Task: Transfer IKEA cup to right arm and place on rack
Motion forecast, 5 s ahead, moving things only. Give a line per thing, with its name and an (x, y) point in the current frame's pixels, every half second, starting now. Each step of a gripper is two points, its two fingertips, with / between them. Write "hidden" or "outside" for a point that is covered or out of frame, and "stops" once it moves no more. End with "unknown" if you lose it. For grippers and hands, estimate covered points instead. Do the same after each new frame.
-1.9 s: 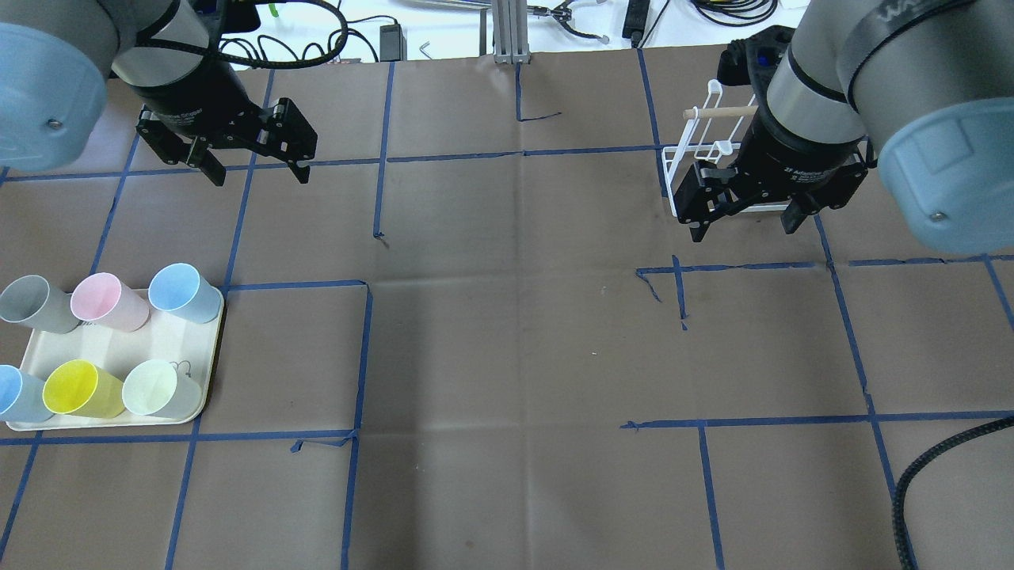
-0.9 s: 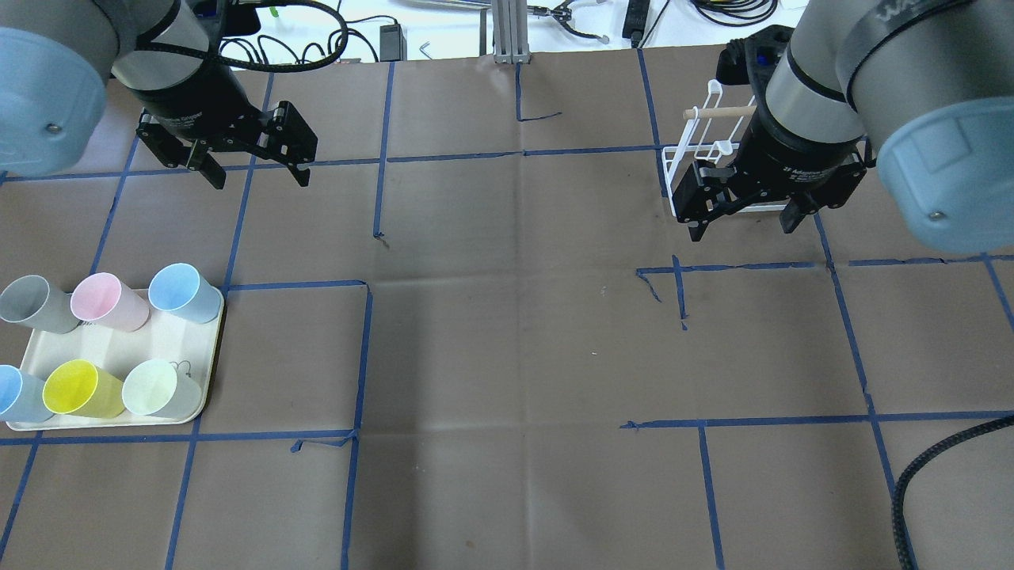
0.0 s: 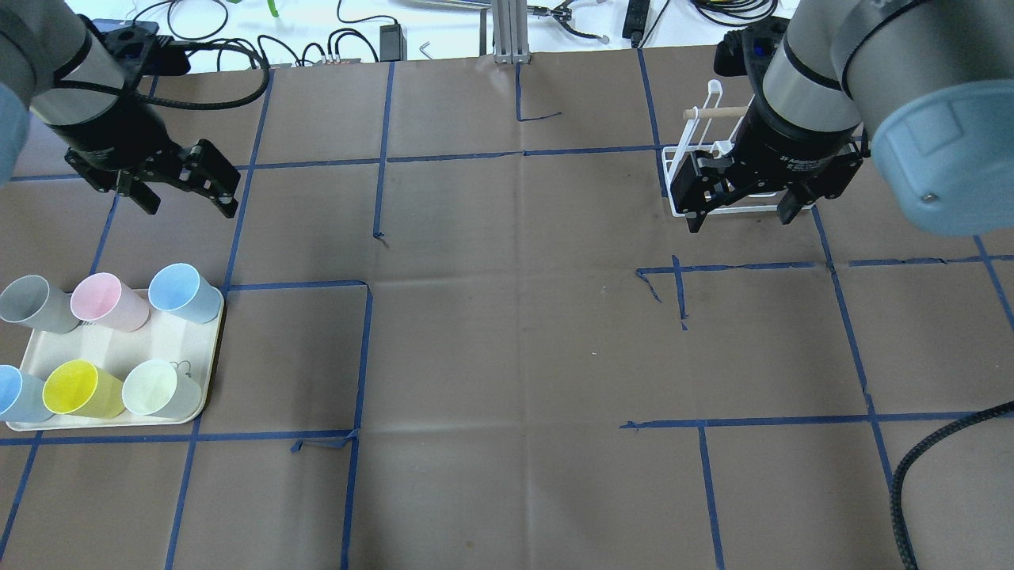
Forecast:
light blue cup: (185, 293) (185, 293) (185, 293) (185, 293) (185, 293) (185, 293) (185, 293) (180, 293) (162, 281) (144, 270) (197, 209)
robot's left gripper: (161, 208)/(233, 210) (100, 237)/(167, 238) (120, 257)/(184, 256) (142, 264)/(202, 263) (163, 272)/(220, 269) (172, 279)/(228, 276) (167, 275)/(221, 273) (178, 277)/(201, 276) (181, 275)/(182, 275) (158, 254)/(159, 254) (182, 190)/(183, 190)
robot's right gripper: (693, 226)/(776, 219) (678, 156)/(759, 149) (610, 31)/(687, 39) (569, 37)/(646, 56) (567, 52)/(638, 83) (558, 62)/(616, 113) (547, 112)/(592, 167) (522, 160)/(558, 220) (513, 171)/(545, 232) (511, 167)/(544, 228) (513, 144)/(541, 209)

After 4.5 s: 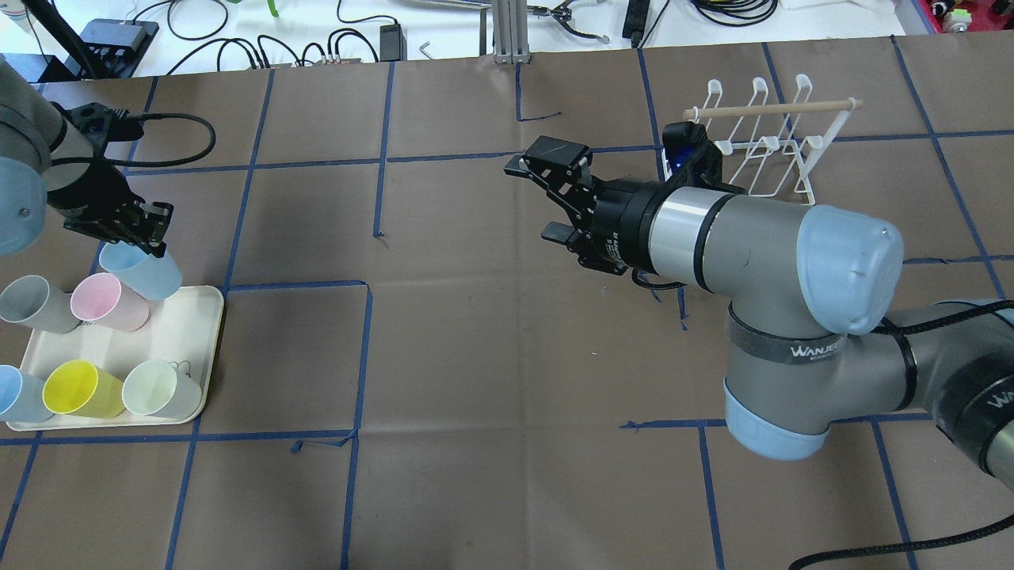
light blue cup: (143, 269) (200, 205) (258, 141) (316, 83) (392, 95) (449, 110) (463, 124) (477, 138) (487, 144) stops
robot's left gripper: (157, 251)/(158, 251) (185, 184)/(186, 184) (246, 110)/(247, 110) (315, 87)/(316, 88) (389, 111)/(389, 111) (442, 130)/(442, 131) (471, 158)/(471, 159) (473, 164)/(474, 165) (482, 166)/(483, 167) stops
robot's right gripper: (511, 165)/(544, 226) (513, 143)/(541, 208) (524, 117)/(547, 186) (541, 95)/(559, 167) (569, 67)/(583, 142) (575, 64)/(588, 139) (608, 59)/(618, 134) (608, 77)/(613, 154) (570, 107)/(573, 183) (547, 127)/(550, 201) (533, 109)/(537, 182)

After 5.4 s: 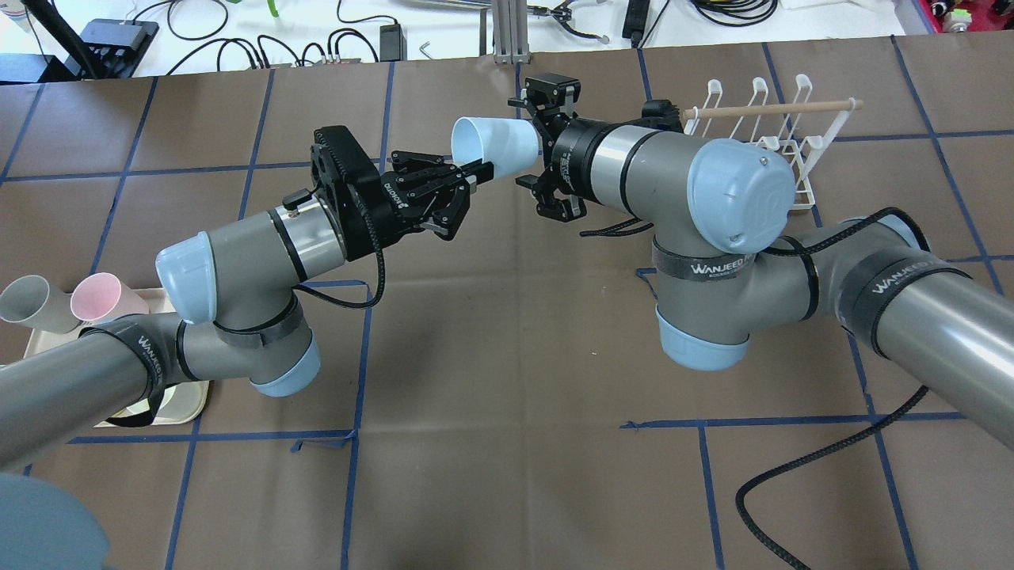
light blue cup: (494, 146) (494, 146) (494, 146) (496, 147) (495, 148) (494, 149) (495, 145) (502, 132) (552, 99) (623, 71) (685, 42)
robot's left gripper: (488, 167)/(489, 168) (488, 168)/(489, 169) (488, 168)/(489, 169) (488, 169)/(489, 170) (488, 169)/(489, 170) (488, 167)/(490, 169) (466, 153)/(498, 185) (397, 128)/(437, 162) (328, 80)/(374, 97) (295, 22)/(357, 22) (259, 68)/(331, 63)
robot's right gripper: (516, 104)/(522, 176) (509, 106)/(516, 176) (503, 110)/(511, 179) (501, 113)/(508, 180) (499, 117)/(506, 175) (498, 118)/(505, 170) (498, 117)/(505, 169) (504, 101)/(510, 154) (567, 53)/(581, 102) (636, 31)/(668, 63) (680, 13)/(723, 27)

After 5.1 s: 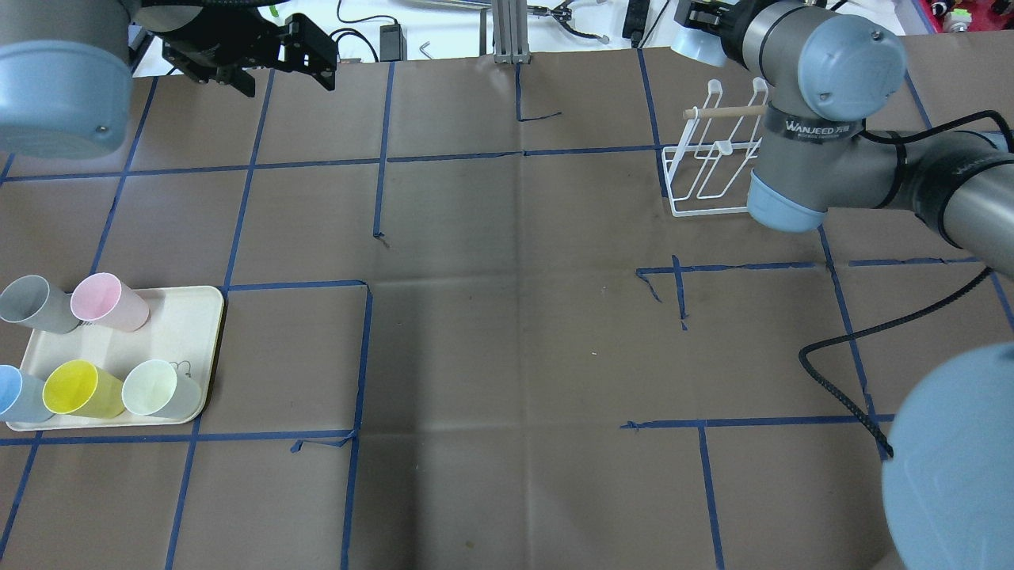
light blue cup: (700, 35) (729, 42) (721, 59) (708, 91) (702, 107) (703, 106) (705, 105) hidden hidden (705, 104) (705, 104)
pale white cup: (162, 389) (162, 389) (162, 389) (162, 389) (162, 389) (162, 389) (162, 389) (162, 389) (162, 389) (162, 391) (136, 382)
robot's left gripper: (256, 92)/(328, 87) (225, 181)/(302, 177) (162, 213)/(243, 209) (52, 259)/(128, 252) (54, 316)/(125, 316) (77, 330)/(144, 329) (123, 358)/(186, 358) (144, 372)/(204, 372) (149, 374)/(207, 374) (168, 380)/(195, 379) (162, 386)/(164, 386)
robot's right gripper: (691, 7)/(735, 17) (715, 20)/(759, 22) (708, 35)/(751, 36) (695, 62)/(737, 63) (688, 66)/(744, 67) (677, 14)/(740, 16) (622, 9)/(685, 27) (572, 32)/(622, 77) (563, 32)/(587, 98) (556, 51)/(560, 119) (563, 48)/(563, 117)

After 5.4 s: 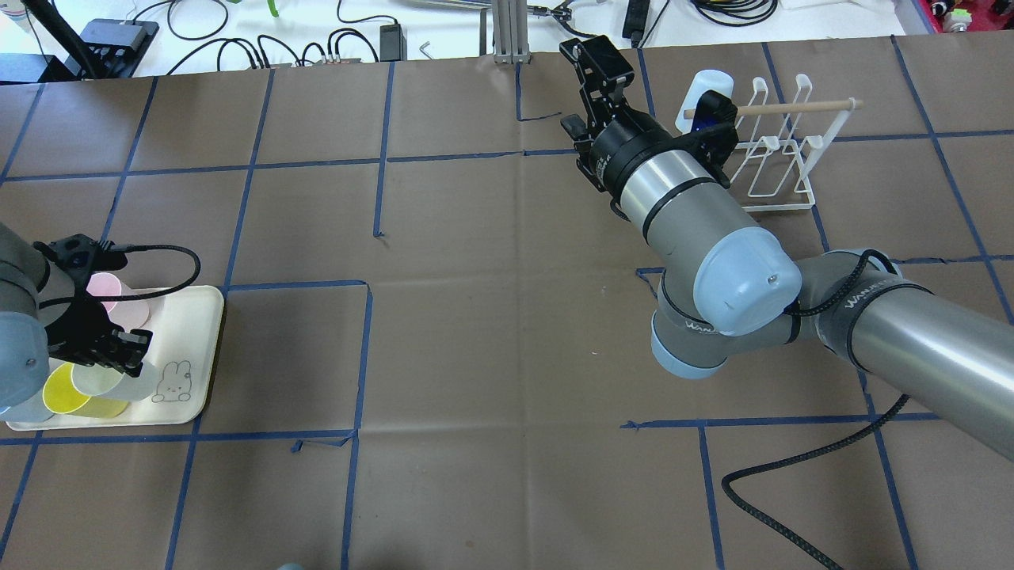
pale white cup: (114, 374) (88, 295) (110, 208) (171, 116) (262, 35) (353, 28) (422, 60) (464, 95) stops
robot's left gripper: (133, 370)/(135, 370) (107, 295)/(109, 295) (101, 190)/(103, 191) (183, 89)/(185, 89) (271, 19)/(272, 19) (355, 29)/(356, 30) (415, 80)/(416, 81) (460, 120)/(461, 121) (463, 128)/(464, 129) stops
robot's right gripper: (569, 46)/(568, 115) (571, 42)/(570, 112) (575, 41)/(573, 111) (594, 27)/(590, 98) (611, 13)/(605, 85) (608, 15)/(603, 87) (589, 24)/(585, 95) (551, 43)/(548, 113) (524, 63)/(523, 131) (503, 64)/(503, 133) (478, 63)/(481, 131)

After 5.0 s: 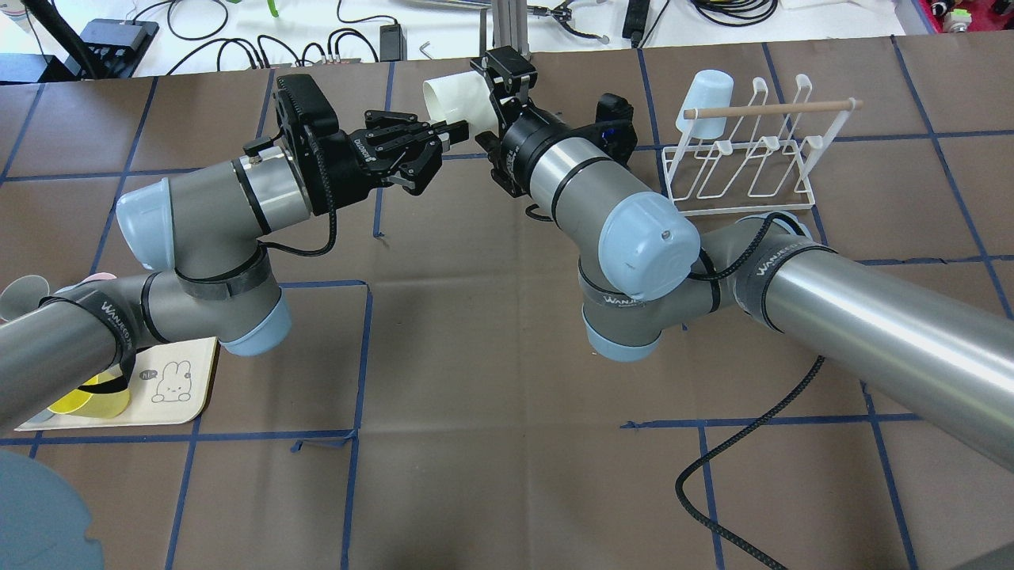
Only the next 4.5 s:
pale white cup: (467, 101) (467, 101) (467, 101) (467, 101) (467, 100) (481, 89) (496, 78) (555, 45) (660, 24) (773, 21)
robot's left gripper: (463, 128)/(464, 129) (464, 128)/(465, 129) (463, 127)/(464, 128) (463, 126)/(465, 129) (460, 122)/(467, 129) (442, 112)/(470, 138) (382, 98)/(412, 128) (332, 81)/(367, 98) (283, 41)/(330, 36) (237, 47)/(296, 30)
robot's right gripper: (479, 63)/(482, 131) (473, 61)/(476, 128) (471, 61)/(475, 128) (470, 62)/(474, 123) (469, 65)/(472, 115) (468, 64)/(471, 114) (477, 54)/(480, 105) (566, 3)/(567, 55) outside/(680, 15) outside

